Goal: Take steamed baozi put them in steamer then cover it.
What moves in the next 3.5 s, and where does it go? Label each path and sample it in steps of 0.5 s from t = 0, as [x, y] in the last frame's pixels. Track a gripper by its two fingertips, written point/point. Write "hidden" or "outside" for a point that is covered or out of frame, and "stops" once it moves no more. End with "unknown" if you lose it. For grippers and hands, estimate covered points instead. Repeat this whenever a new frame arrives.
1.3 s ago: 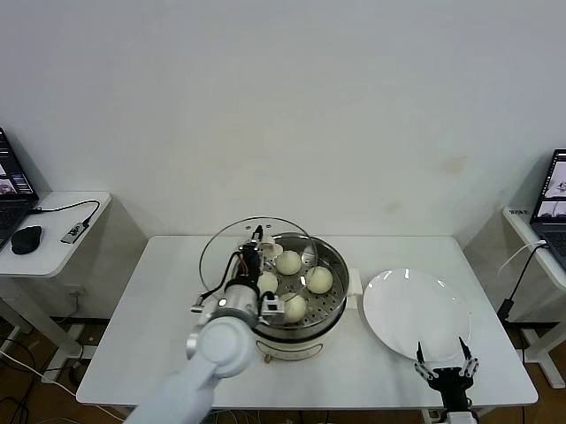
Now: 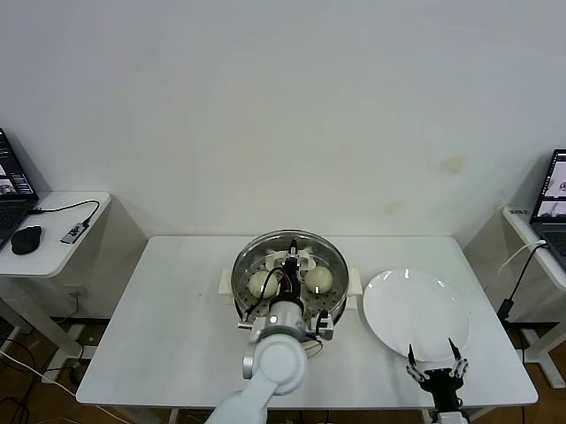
robot's left gripper: [296, 239]/[296, 241] [299, 243]/[299, 245] [297, 241]/[297, 244] [296, 243]/[297, 245] [294, 238]/[296, 250] [284, 239]/[292, 266] [215, 273]/[242, 297] [165, 315]/[207, 322]
robot's right gripper: [449, 339]/[412, 344] [447, 340]/[410, 345] [444, 341]/[408, 347] [442, 342]/[405, 348] [439, 342]/[403, 348] [440, 343]/[404, 349] [443, 336]/[405, 341] [438, 339]/[400, 344]

